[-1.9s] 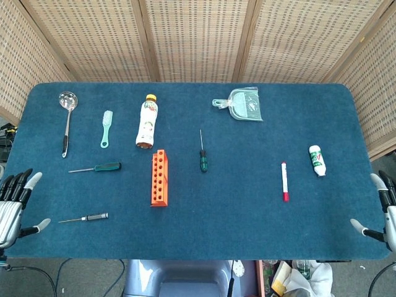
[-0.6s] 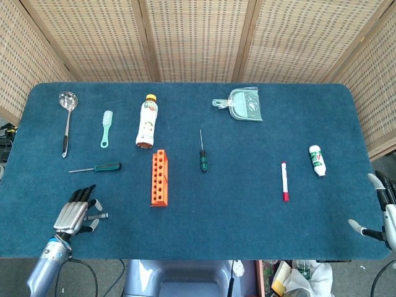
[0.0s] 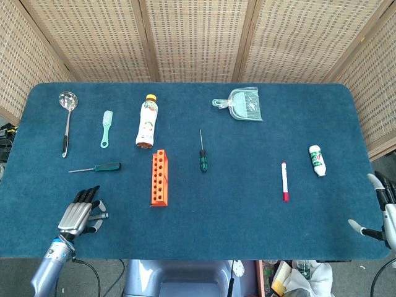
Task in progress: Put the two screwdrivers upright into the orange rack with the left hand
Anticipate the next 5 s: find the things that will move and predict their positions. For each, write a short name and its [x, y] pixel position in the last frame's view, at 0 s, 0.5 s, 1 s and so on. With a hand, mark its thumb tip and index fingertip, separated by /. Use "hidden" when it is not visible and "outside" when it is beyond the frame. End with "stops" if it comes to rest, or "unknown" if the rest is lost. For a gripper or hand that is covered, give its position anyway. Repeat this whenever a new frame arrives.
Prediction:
black and silver screwdriver: [86, 218] [85, 218] [97, 204] [131, 191] [151, 187] [157, 186] [160, 186] [159, 188] [158, 192] stops
left hand: [101, 220]/[105, 210] [102, 219]/[103, 213] [108, 205]/[110, 199] [133, 195]/[135, 186] [151, 192]/[154, 182] [158, 190]/[160, 181] [161, 189]/[164, 181] [159, 191]/[162, 183] [159, 194]/[161, 187] [161, 196]/[163, 188] [162, 196]/[164, 188]
right hand: [348, 220]/[368, 174] [349, 220]/[369, 174] [348, 220]/[368, 175] [349, 219]/[369, 174] [352, 218]/[373, 173] [354, 217]/[375, 172] [355, 216]/[378, 171] stops

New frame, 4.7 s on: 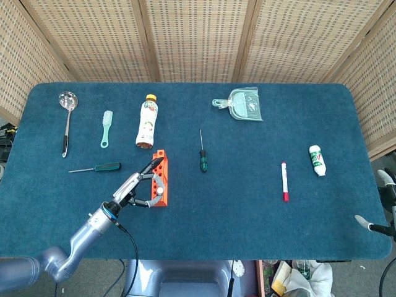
left hand: [161, 196]/[163, 188] [162, 196]/[165, 189] [155, 203]/[161, 170] [137, 189]/[158, 180] [136, 182]/[159, 184] [144, 180]/[163, 184] [144, 182]/[162, 186] [138, 183]/[157, 189] [121, 182]/[129, 151] [103, 176]/[105, 152] [107, 174]/[108, 157]

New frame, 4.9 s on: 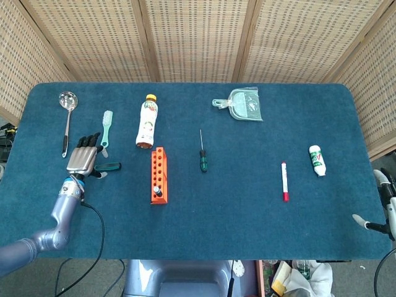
teal and black screwdriver: [98, 168] [98, 168] [98, 168] [99, 166] [114, 153] [125, 147] [142, 148] [148, 149] [151, 149] [153, 151] [154, 157]
left hand: [106, 174]/[107, 157] [111, 174]/[110, 158] [113, 174]/[113, 160] [114, 168]/[113, 158] [117, 157]/[116, 145] [124, 152]/[124, 137] [145, 152]/[145, 137] [150, 152]/[150, 138] [153, 152]/[153, 139] [155, 154]/[155, 141] [156, 160]/[156, 147]

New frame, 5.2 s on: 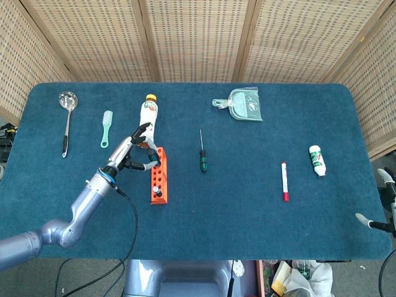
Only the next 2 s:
left hand: [157, 162]/[157, 150] [156, 164]/[156, 152] [157, 165]/[159, 150] [134, 163]/[135, 129] [104, 165]/[100, 116]

